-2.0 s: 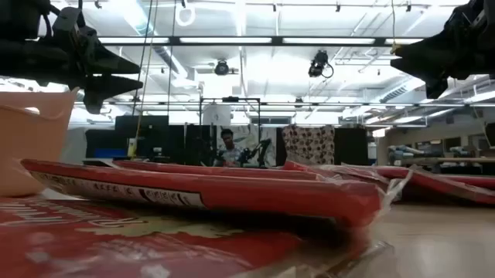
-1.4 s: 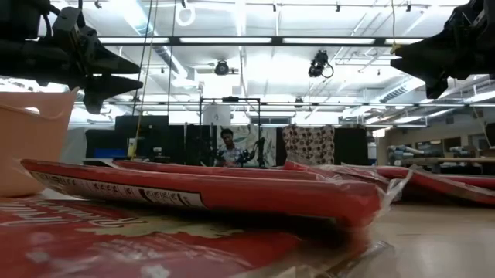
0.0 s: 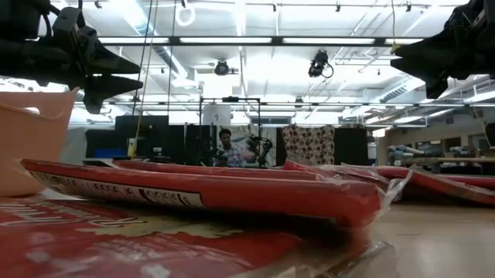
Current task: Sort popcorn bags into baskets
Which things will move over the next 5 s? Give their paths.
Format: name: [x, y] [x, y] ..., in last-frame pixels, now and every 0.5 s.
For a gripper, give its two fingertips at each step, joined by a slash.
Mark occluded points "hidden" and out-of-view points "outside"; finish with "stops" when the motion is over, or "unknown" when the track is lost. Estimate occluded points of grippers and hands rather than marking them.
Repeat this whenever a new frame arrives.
red popcorn bag: [447, 187] [447, 187] [447, 187] [447, 187] [447, 187] [447, 187] [447, 187] [447, 187] [448, 187] [414, 146] [341, 86]
robot's left gripper: [143, 86]/[142, 72] [143, 85]/[142, 69] [145, 57]/[142, 41] [144, 56]/[143, 41] [142, 43]/[140, 28] [141, 39]/[139, 24] [141, 38]/[139, 24] [137, 33]/[137, 20] [138, 34]/[137, 21] outside [133, 2]/outside
robot's right gripper: [394, 54]/[390, 64] [393, 42]/[390, 50] [400, 8]/[395, 21] [374, 59]/[371, 69] [365, 99]/[363, 103] [383, 108]/[376, 108] [425, 137]/[409, 128] [438, 193]/[419, 165] [428, 188]/[420, 172] [393, 124]/[393, 123] [313, 4]/[313, 4]

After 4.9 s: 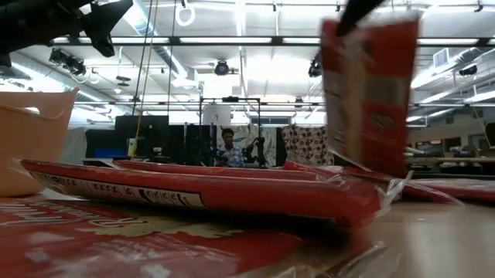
red popcorn bag: [369, 96] [228, 47] [109, 15] [133, 30] [115, 24] [135, 35] [150, 46] [141, 43] [99, 15] hidden hidden
robot's left gripper: [133, 2]/outside [133, 2]/outside outside [137, 1]/outside [137, 13]/outside [157, 6]/outside [149, 17]/outside [148, 27]/[135, 11] outside outside outside
robot's right gripper: [335, 28]/[335, 28] outside outside outside outside outside outside outside outside outside outside

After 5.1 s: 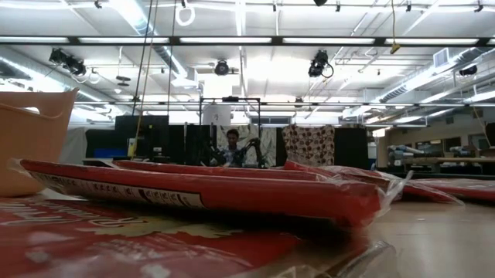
red popcorn bag: [223, 176] [223, 176] [223, 176] [223, 176] [223, 176] [223, 176] [223, 176] [225, 175] [231, 140] [186, 55] [93, 28]
robot's left gripper: outside outside outside [100, 4]/[77, 2] [178, 41]/[163, 39] [178, 144]/[141, 161] [151, 152]/[105, 162] [156, 170]/[128, 185] [149, 120]/[148, 120] outside outside
robot's right gripper: outside outside/[268, 7] outside/[269, 5] [312, 50]/[308, 55] [374, 52]/[366, 58] [395, 65]/[388, 73] [388, 66]/[382, 72] [378, 70]/[372, 74] [377, 69]/[371, 73] [358, 82]/[353, 79] [342, 83]/[340, 82]

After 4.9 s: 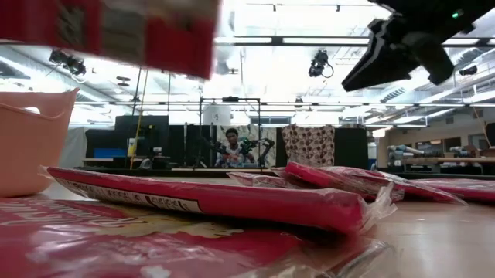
red popcorn bag: [107, 28] [40, 31] hidden hidden hidden hidden hidden hidden hidden hidden hidden
red popcorn bag: [215, 201] [215, 201] [215, 201] [215, 201] [215, 201] [215, 201] [215, 201] [221, 200] [219, 142] [195, 33] [143, 3]
robot's left gripper: outside outside outside outside [48, 53]/[38, 38] [136, 128]/[104, 121] [131, 142]/[77, 164] [122, 183]/[82, 210] [118, 137]/[117, 138] outside outside
robot's right gripper: [344, 88]/[343, 86] [338, 48]/[337, 48] [336, 46]/[335, 47] [336, 46]/[335, 46] [340, 50]/[339, 50] stops

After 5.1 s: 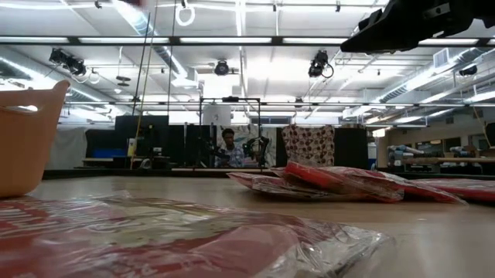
red popcorn bag: [162, 241] [162, 241] [162, 241] [162, 241] [162, 241] [163, 241] [164, 240] [149, 235] [112, 175] [93, 42] hidden
robot's left gripper: outside outside outside outside [41, 41]/outside outside outside outside [13, 95]/[8, 95] outside outside

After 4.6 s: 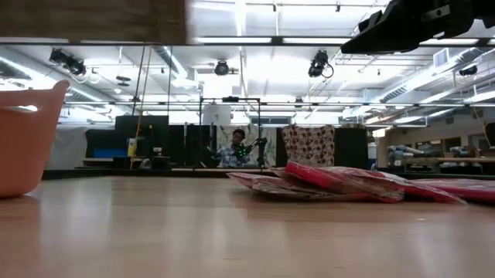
robot's left gripper: outside outside outside outside [96, 7]/outside [216, 84]/[216, 81] [281, 113]/[274, 125] [265, 126]/[253, 140] [248, 130]/[235, 144] stops
robot's right gripper: [342, 49]/[341, 49] [342, 49]/[341, 49] [342, 48]/[341, 48] [341, 46]/[340, 46] [343, 50]/[342, 51] [365, 85]/[364, 85] [375, 83]/[374, 84] [410, 111]/[409, 111] outside outside outside

